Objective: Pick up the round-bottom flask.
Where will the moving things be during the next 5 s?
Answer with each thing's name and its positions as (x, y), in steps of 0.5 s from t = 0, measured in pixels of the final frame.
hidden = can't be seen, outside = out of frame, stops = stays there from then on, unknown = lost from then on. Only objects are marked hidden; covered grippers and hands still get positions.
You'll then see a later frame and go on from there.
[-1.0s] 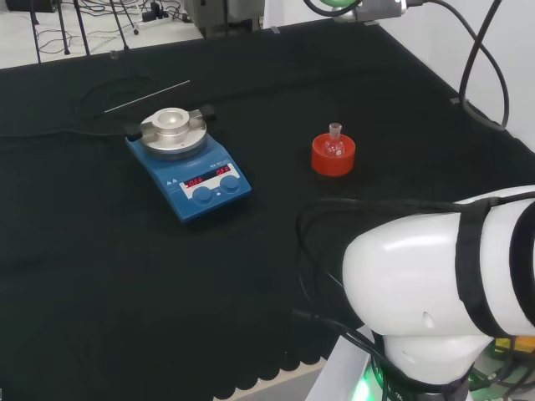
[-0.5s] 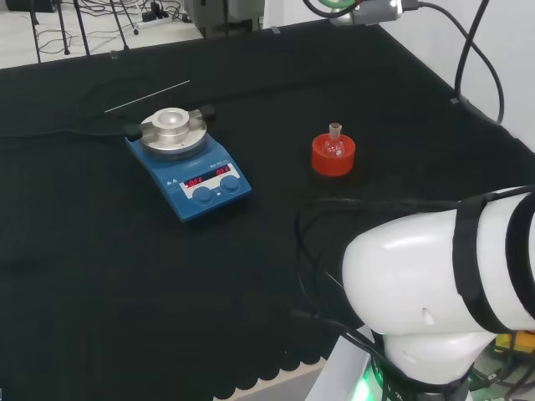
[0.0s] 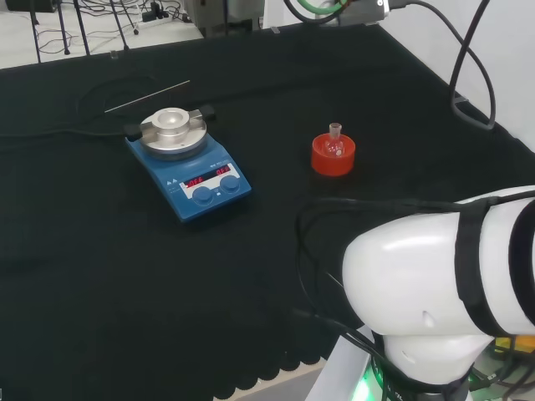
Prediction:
robot's hand: outside outside (316, 9) (313, 46) (319, 71) (326, 81) (336, 106) (332, 111) (341, 124) (339, 127) (342, 130)

